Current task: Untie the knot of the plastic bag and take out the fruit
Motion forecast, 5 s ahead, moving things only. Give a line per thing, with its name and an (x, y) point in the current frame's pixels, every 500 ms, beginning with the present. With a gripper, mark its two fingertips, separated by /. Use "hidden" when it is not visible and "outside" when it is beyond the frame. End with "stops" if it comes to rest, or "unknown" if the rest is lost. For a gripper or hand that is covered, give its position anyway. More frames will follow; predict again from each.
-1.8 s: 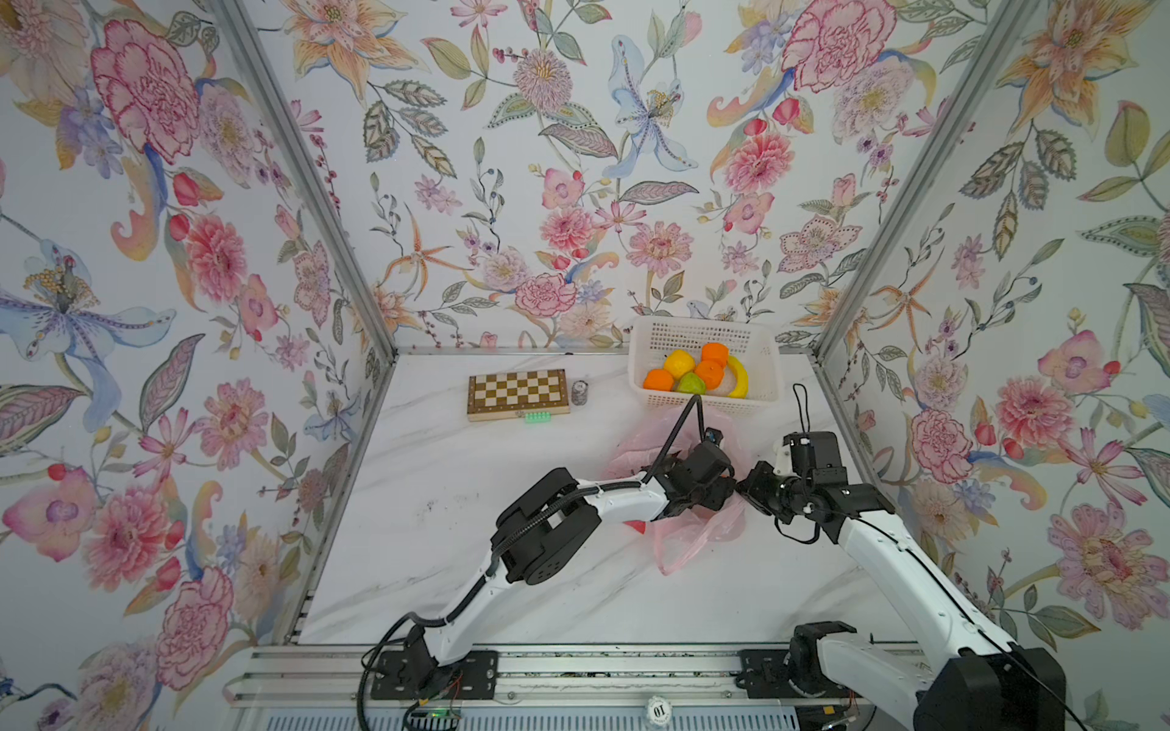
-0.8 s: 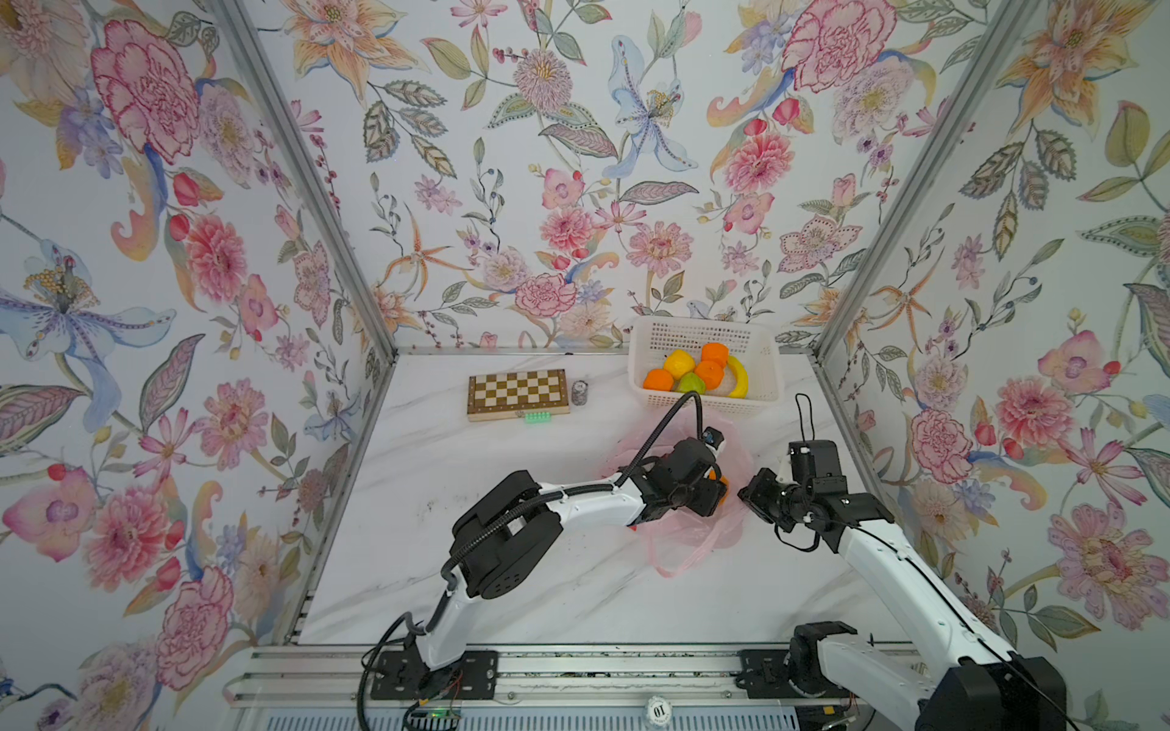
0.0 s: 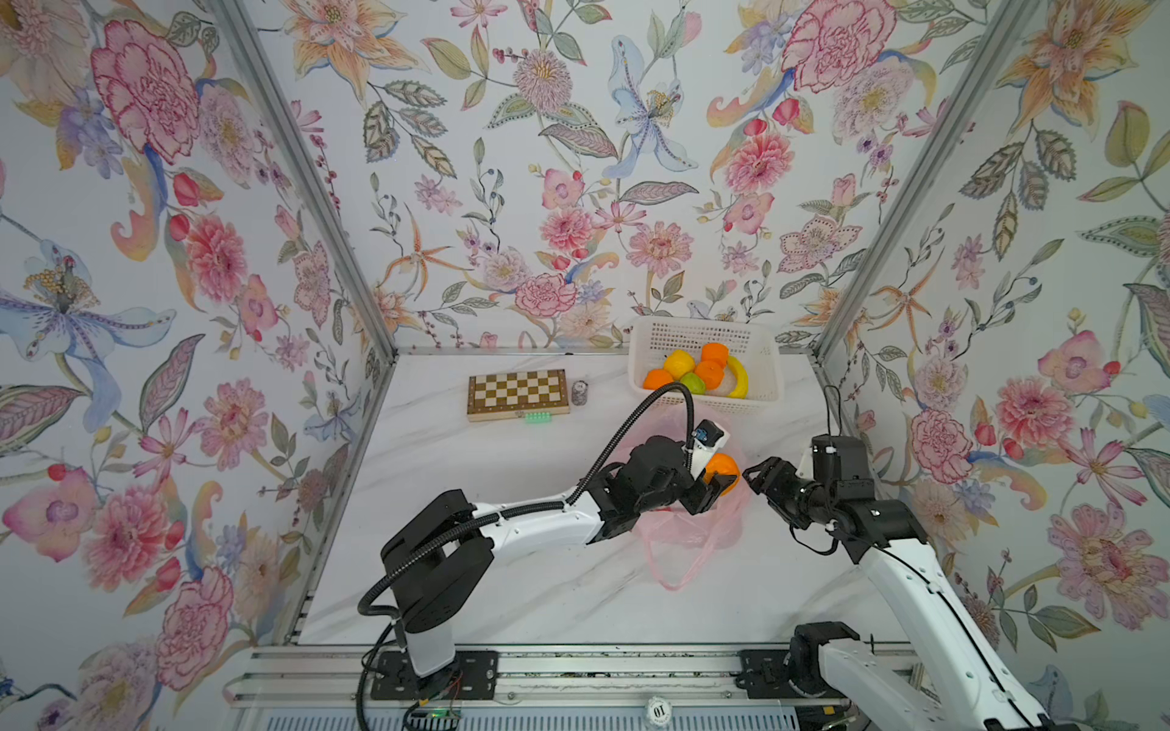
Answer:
orange: (720, 470) (724, 457) (739, 439) (740, 435) (759, 375) (747, 371) (736, 373) stops
left gripper: (733, 479)/(717, 455) (740, 464)/(722, 440) (757, 448)/(735, 426) (766, 457)/(733, 413) (731, 411)/(697, 389) (699, 395)/(669, 375) (679, 390)/(653, 374) (666, 403)/(646, 387) (663, 442)/(652, 422) (660, 481)/(658, 457) (667, 448)/(663, 436)
right gripper: (744, 471)/(751, 486) (750, 424)/(770, 455) (740, 420)/(757, 451) (740, 415)/(755, 446) (757, 358)/(771, 386) (744, 354)/(756, 379) (734, 355)/(746, 380) (725, 368)/(738, 392) (717, 397)/(731, 421) (709, 426)/(724, 450) (692, 456)/(710, 485)

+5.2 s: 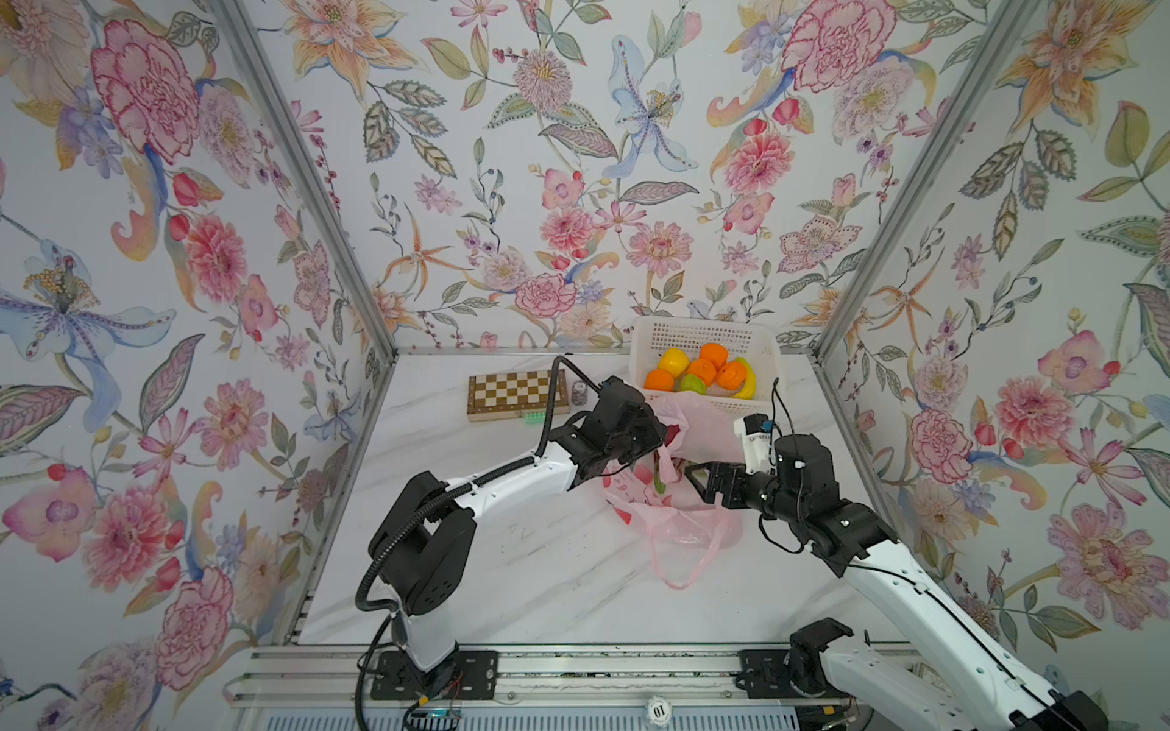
dragon fruit: (660, 468) (662, 454) (665, 444) hidden (678, 438) (678, 442) (678, 442) (678, 436) (677, 430) (670, 416) (657, 384)
left gripper: (669, 435)/(665, 428) (674, 414)/(669, 408) (688, 421)/(677, 413) (702, 446)/(685, 432) (688, 454)/(675, 435) (688, 453)/(677, 428) (686, 457)/(678, 426) (681, 455)/(672, 427) (677, 454)/(666, 429) (667, 445)/(655, 421) (653, 420)/(641, 397)
right gripper: (686, 468)/(704, 499) (678, 442)/(693, 476) (699, 412)/(705, 436) (703, 390)/(708, 401) (700, 384)/(705, 391) (699, 386)/(704, 392) (700, 387)/(706, 393) (711, 392)/(715, 399) (721, 397)/(724, 406) (724, 414)/(726, 425) (731, 412)/(737, 433)

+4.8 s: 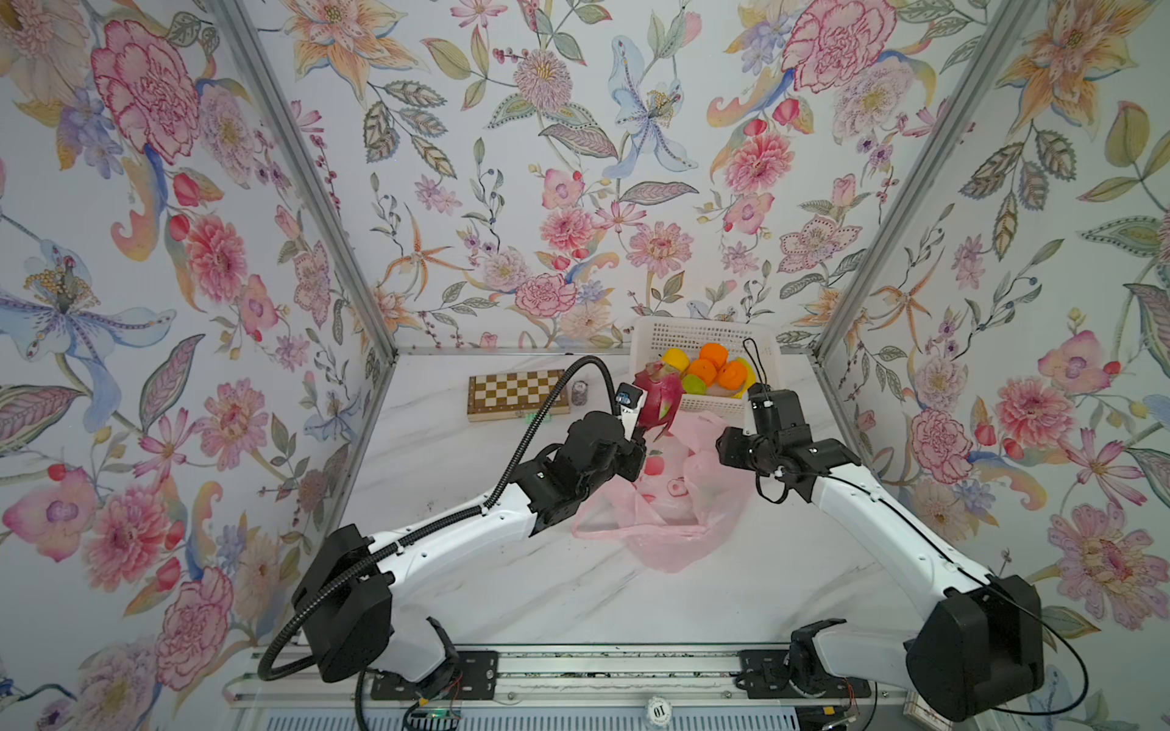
dragon fruit: (656, 397) (658, 365) (660, 348) (663, 335) (666, 327) (697, 314) (720, 323) (725, 341) (721, 352) stops
left gripper: (654, 431)/(642, 408) (651, 402)/(640, 382) (658, 386)/(643, 371) (665, 374)/(647, 362) (673, 367)/(651, 359) (689, 367)/(658, 358) (675, 383)/(645, 370) (668, 389)/(641, 375) (666, 386)/(642, 374) (663, 380)/(643, 372) (660, 399)/(645, 392)
right gripper: (718, 440)/(720, 455) (750, 369)/(762, 400) (702, 349)/(722, 383) (674, 332)/(698, 369) (676, 322)/(698, 359) (704, 307)/(724, 345) (720, 315)/(738, 345) (721, 331)/(739, 356) (721, 334)/(737, 348) (725, 323)/(741, 322) (727, 338)/(741, 342)

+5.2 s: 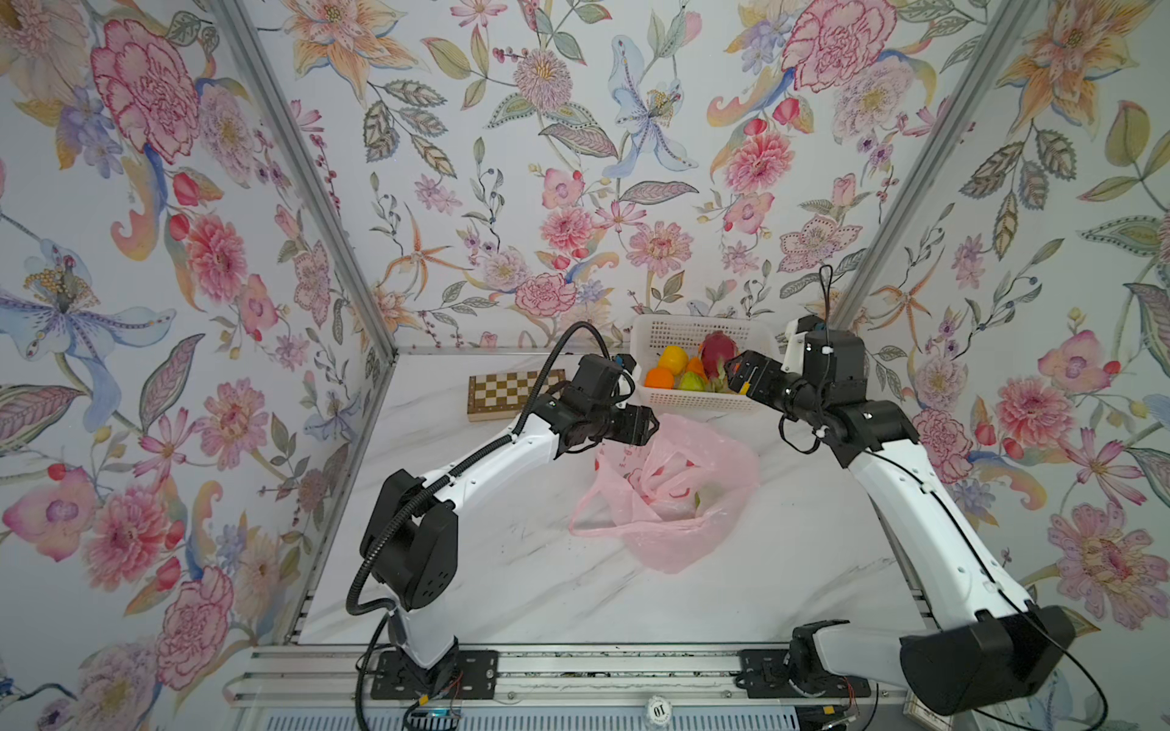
pink plastic bag: (667, 490) (667, 490) (662, 491) (661, 505) (672, 510) (681, 518) (672, 522) (664, 514) (664, 503) (669, 494) (668, 487)
green apple: (691, 501) (691, 501) hidden hidden (673, 495) (672, 493) (670, 491) (671, 489) (674, 487) (678, 482) (681, 476)
left gripper: (658, 426)/(647, 417) (673, 462)/(666, 448) (684, 427)/(679, 420) (689, 397)/(683, 392) (681, 409)/(668, 404) (687, 462)/(668, 447) (688, 499)/(673, 475) (686, 499)/(672, 475) (687, 496)/(671, 472) (689, 492)/(675, 468) (690, 487)/(676, 463)
right gripper: (726, 365)/(737, 386) (728, 427)/(738, 459) (678, 474)/(696, 512) (649, 455)/(666, 488) (696, 448)/(704, 466) (713, 449)/(716, 459) (707, 440)/(708, 451) (709, 443)/(708, 454) (717, 461)/(715, 472) stops

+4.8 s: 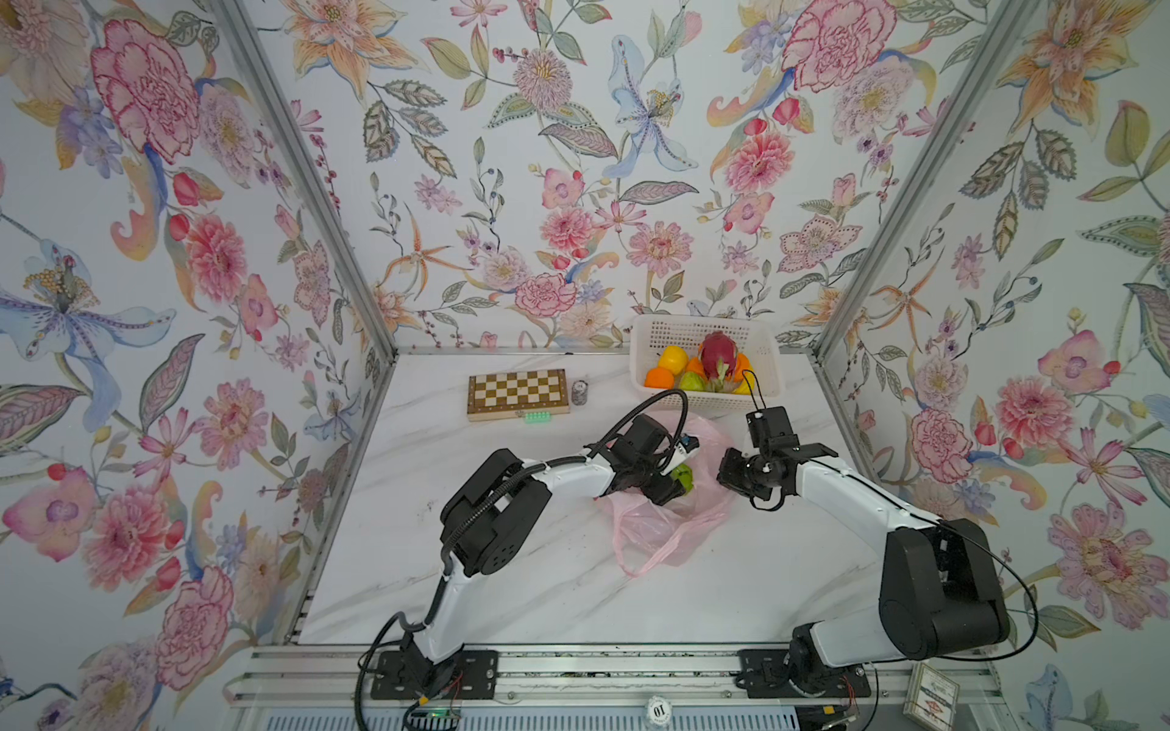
pink plastic bag: (669, 492) (667, 481) (657, 505) (640, 498) (600, 501) (579, 497) stops
green apple: (678, 479) (686, 471) (689, 446) (685, 404) (697, 385) (700, 372) (713, 331) (689, 327) (661, 336) (653, 344) (653, 344)
left gripper: (687, 490)/(675, 466) (693, 482)/(678, 459) (697, 460)/(680, 434) (695, 418)/(676, 394) (706, 401)/(683, 378) (711, 388)/(683, 366) (699, 384)/(669, 365) (653, 368)/(624, 367) (618, 362)/(592, 367) (563, 367)/(537, 375) (486, 428)/(457, 433)
right gripper: (722, 462)/(718, 475) (729, 451)/(726, 464) (723, 465)/(717, 479) (728, 439)/(741, 462) (725, 380)/(739, 410) (702, 359)/(721, 387) (710, 314)/(727, 344) (681, 315)/(700, 340) (655, 324)/(674, 346) (665, 316)/(686, 305) (773, 349)/(770, 369)

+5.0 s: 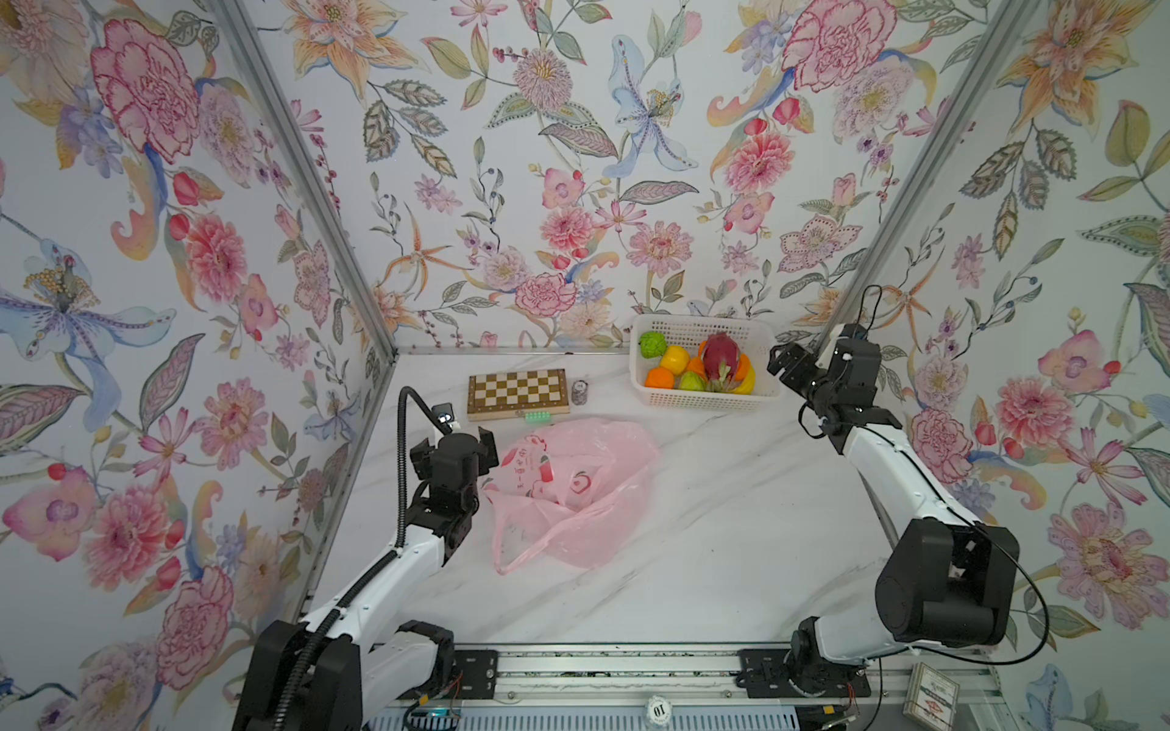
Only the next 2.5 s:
right gripper: (773, 349)/(770, 369) (782, 411)/(770, 431) (798, 416)/(786, 442) (770, 439)/(765, 467) stops

